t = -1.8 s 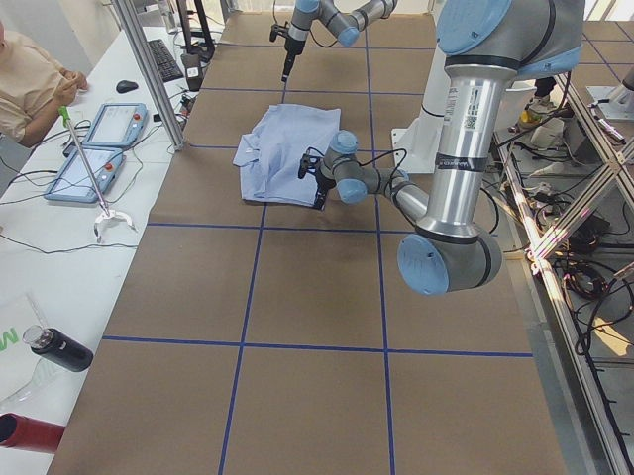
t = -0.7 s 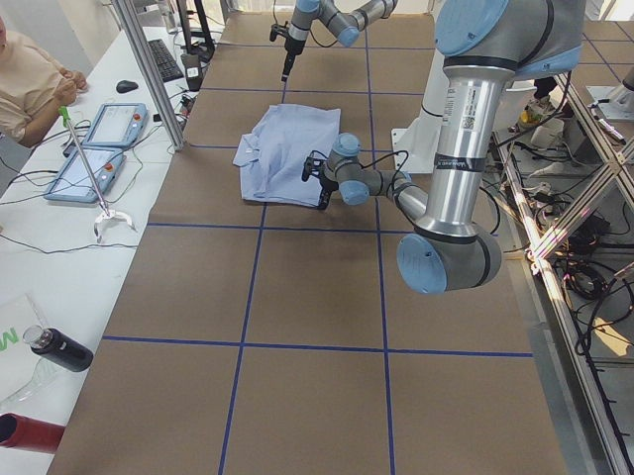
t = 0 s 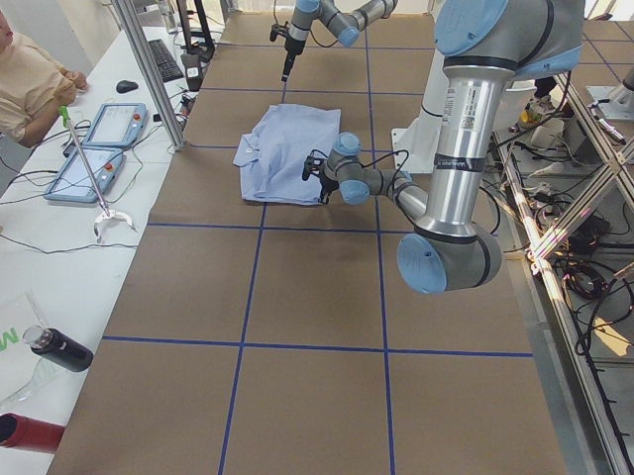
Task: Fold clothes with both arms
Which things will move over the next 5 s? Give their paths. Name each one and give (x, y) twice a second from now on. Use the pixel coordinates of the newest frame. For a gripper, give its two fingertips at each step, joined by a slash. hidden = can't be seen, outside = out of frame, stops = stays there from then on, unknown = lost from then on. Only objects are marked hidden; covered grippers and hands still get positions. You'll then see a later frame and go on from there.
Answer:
light blue shirt: (287, 155) (283, 159) (279, 163) (274, 164) (268, 165) stops
robot's left gripper: (321, 203)/(321, 200) (315, 202)/(315, 201) (267, 216)/(268, 215) (214, 206)/(215, 205) (202, 193)/(206, 188) (214, 200)/(226, 183) (217, 201)/(229, 183) (221, 206)/(233, 189) (222, 207)/(234, 189) (222, 207)/(234, 189) (224, 201)/(236, 183)
robot's right gripper: (285, 81)/(288, 70) (285, 82)/(288, 71) (286, 83)/(289, 72) (287, 84)/(290, 74) (291, 93)/(296, 83) (308, 114)/(316, 106) (317, 126)/(327, 118) (314, 134)/(323, 125) (314, 136)/(321, 129) (315, 136)/(317, 135) (316, 132)/(316, 132)

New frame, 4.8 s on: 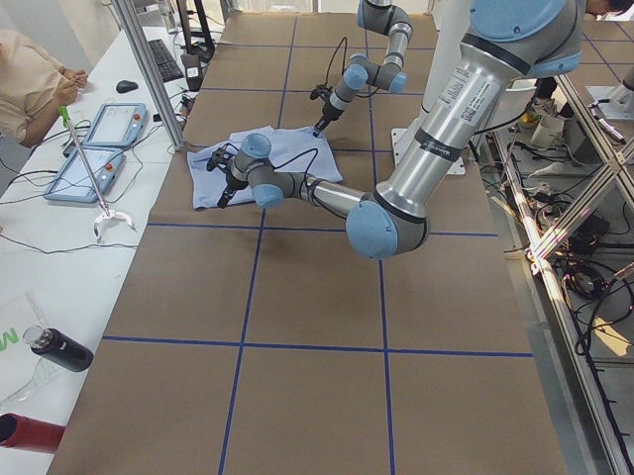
robot's left gripper: (222, 206)/(234, 188) (246, 190)/(256, 170) (315, 179)/(318, 156) (335, 183)/(334, 163) (333, 184)/(332, 167) (335, 183)/(334, 166) (341, 183)/(339, 167) (343, 184)/(342, 168) (344, 184)/(343, 170) (344, 182)/(343, 172) (343, 176)/(343, 175)
robot's right gripper: (315, 135)/(316, 135) (321, 126)/(321, 126) (324, 123)/(324, 123) stops

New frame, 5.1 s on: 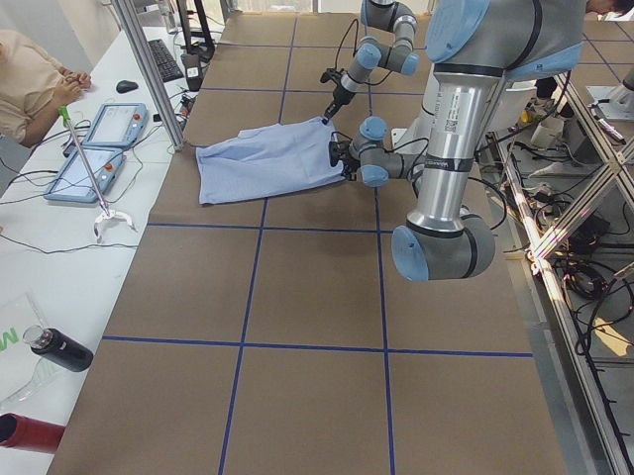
light blue shirt: (269, 162) (287, 158) (306, 153) (309, 152) (299, 155) (294, 154) (289, 153) (285, 152) stops
robot's left gripper: (343, 175)/(343, 174) (354, 147)/(354, 147) (370, 122)/(369, 122) (334, 133)/(334, 133) (295, 146)/(295, 146) (276, 161)/(276, 161) (267, 175)/(267, 175) (261, 178)/(261, 178) (255, 178)/(259, 168) (260, 176)/(271, 158) (263, 187)/(280, 171)
robot's right gripper: (324, 123)/(325, 122) (339, 106)/(340, 106) (356, 82)/(356, 82) (332, 88)/(332, 88) (305, 98)/(305, 98) (281, 120)/(281, 120) (275, 129)/(275, 129) (270, 126)/(271, 126) (264, 119)/(268, 115) (263, 92)/(270, 80) (285, 51)/(286, 40)

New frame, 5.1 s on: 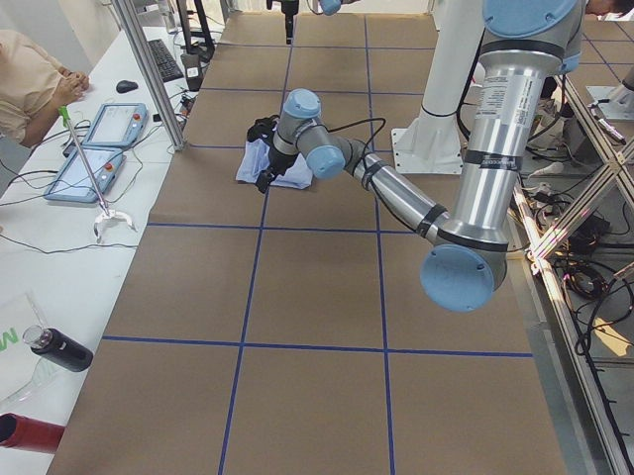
robot's left gripper: (262, 191)/(280, 175) (259, 231)/(278, 213) (265, 279)/(282, 254) (300, 319)/(314, 289) (318, 351)/(329, 317) (314, 351)/(326, 316) (309, 347)/(322, 314) (308, 347)/(321, 313) (310, 348)/(323, 314) (313, 352)/(325, 317) (315, 356)/(327, 321)
robot's right gripper: (289, 45)/(289, 34) (322, 14)/(319, 4) (342, 8)/outside stops

